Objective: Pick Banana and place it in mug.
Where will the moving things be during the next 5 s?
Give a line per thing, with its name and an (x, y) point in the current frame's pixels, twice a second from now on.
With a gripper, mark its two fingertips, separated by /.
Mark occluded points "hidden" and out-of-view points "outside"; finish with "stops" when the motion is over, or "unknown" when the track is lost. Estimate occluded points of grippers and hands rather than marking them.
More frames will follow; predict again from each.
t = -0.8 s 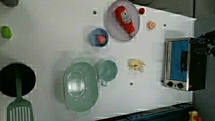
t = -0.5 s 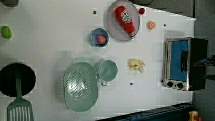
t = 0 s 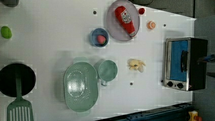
peeled yellow toy banana: (136, 65) (136, 65) (136, 65) (136, 65) (136, 66) (140, 66) (157, 64) (176, 65) (165, 71) (139, 73) (121, 71)
robot gripper: (197, 61)/(209, 69) (158, 65)/(169, 71) (148, 66)/(157, 70) (139, 67)/(146, 68) (132, 68)/(137, 68) (136, 67)/(138, 67) (153, 64)/(156, 65) (171, 65)/(174, 66) (159, 72)/(163, 71) (133, 74)/(137, 73) (116, 72)/(120, 71)

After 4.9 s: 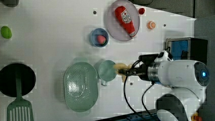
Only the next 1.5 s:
peeled yellow toy banana: (123, 71) (115, 70) (107, 69) (107, 69)
robot gripper: (118, 72)/(121, 71) (112, 75)/(117, 73) (109, 77)/(114, 75) (138, 62)/(142, 62)

